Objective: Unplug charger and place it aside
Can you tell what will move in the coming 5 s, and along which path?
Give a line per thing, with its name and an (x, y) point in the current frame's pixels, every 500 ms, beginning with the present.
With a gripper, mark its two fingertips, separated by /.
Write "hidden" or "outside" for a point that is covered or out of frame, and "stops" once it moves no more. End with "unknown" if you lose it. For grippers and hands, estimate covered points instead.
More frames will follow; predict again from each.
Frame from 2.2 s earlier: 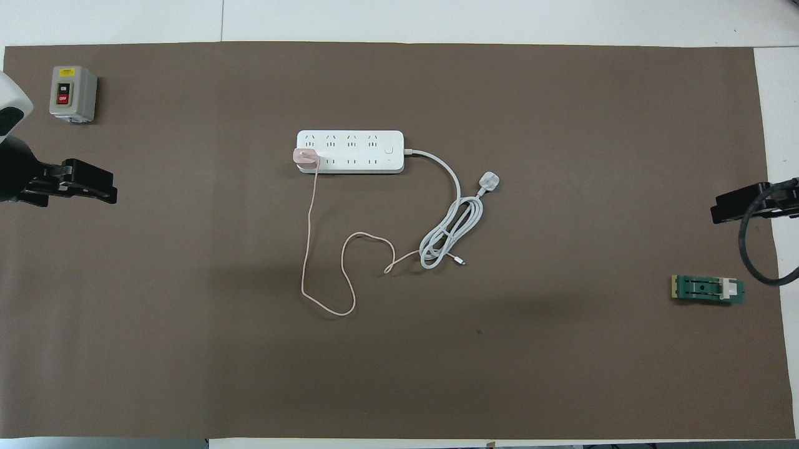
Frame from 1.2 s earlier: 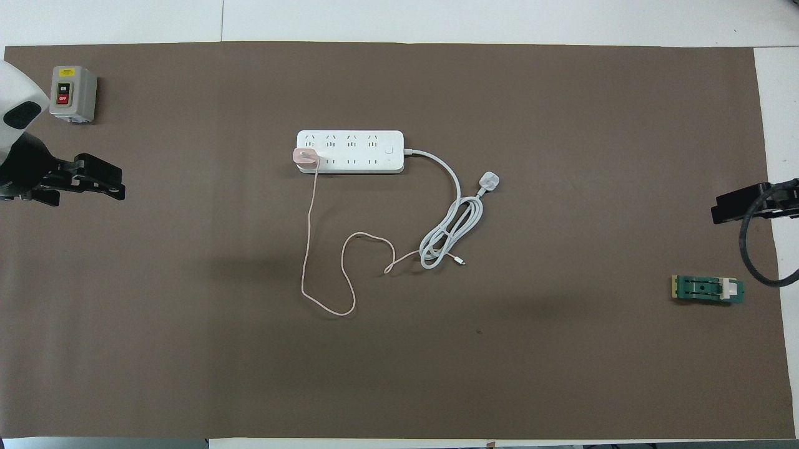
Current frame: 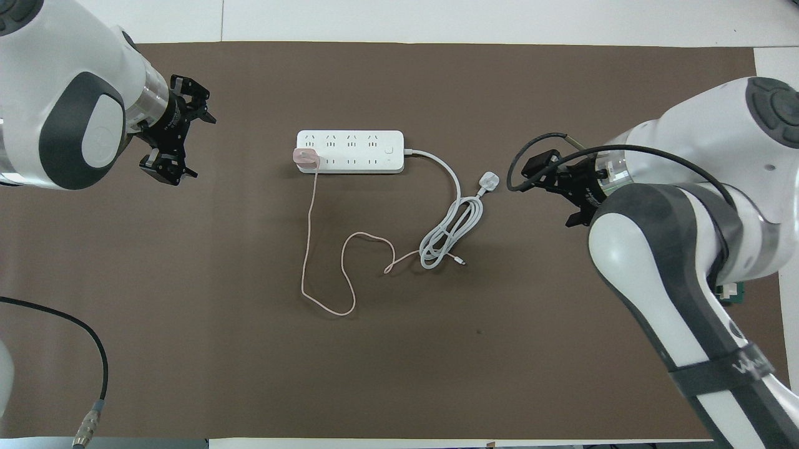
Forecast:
pink charger: (306, 157) (306, 157) (306, 157) (306, 157) (306, 157) (306, 157) (307, 157) (300, 153) (265, 145) (212, 156) (148, 176)
robot's left gripper: (206, 121)/(189, 171) (236, 124)/(238, 172) (278, 135)/(286, 180) (299, 140)/(305, 184) (301, 142)/(307, 185) (304, 149)/(309, 180) (305, 150)/(307, 166) (303, 148)/(304, 163) (275, 134)/(277, 151) (236, 138)/(231, 155) (164, 167)/(148, 179)
robot's right gripper: (573, 219)/(530, 188) (456, 200)/(440, 154) (404, 171)/(405, 125) (386, 169)/(385, 127) (383, 169)/(379, 129) (377, 176)/(369, 134) (384, 174)/(375, 134) stops

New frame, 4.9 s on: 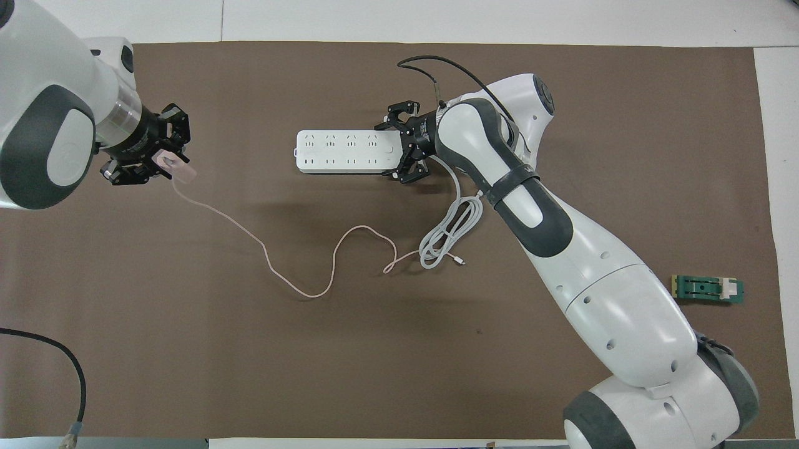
pink charger: (172, 165) (78, 208) (98, 220) (130, 231) (128, 244) stops
robot's left gripper: (182, 157)/(168, 171) (83, 200)/(63, 206) (100, 218)/(82, 216) (135, 232)/(120, 229) (138, 242)/(115, 239) (128, 230)/(82, 222) (118, 196)/(67, 202) (104, 186)/(41, 198) (103, 195)/(39, 208) (99, 198)/(35, 210) (98, 201)/(34, 207)
robot's right gripper: (385, 172)/(378, 131) (404, 156)/(395, 111) (480, 160)/(459, 113) (563, 171)/(525, 130) (666, 166)/(611, 150) (752, 167)/(687, 173) (795, 212)/(724, 219) outside/(729, 213) stops

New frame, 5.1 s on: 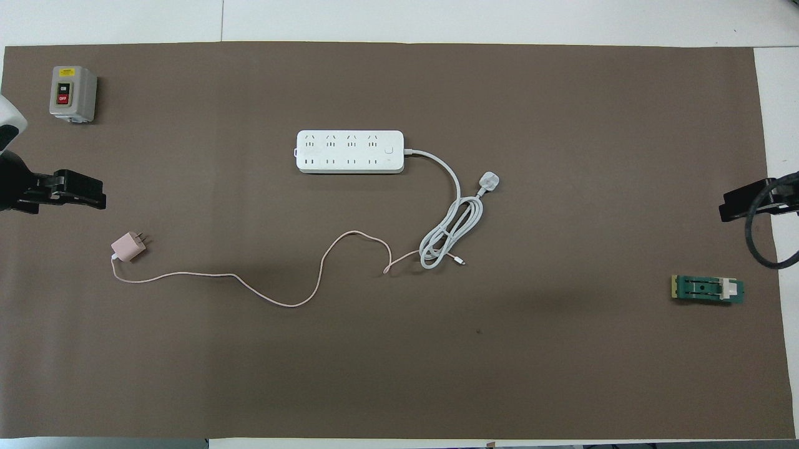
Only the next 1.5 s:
robot's left gripper: (98, 201)/(34, 206) (103, 202)/(39, 204) (106, 202)/(43, 204) (115, 204)/(52, 205)

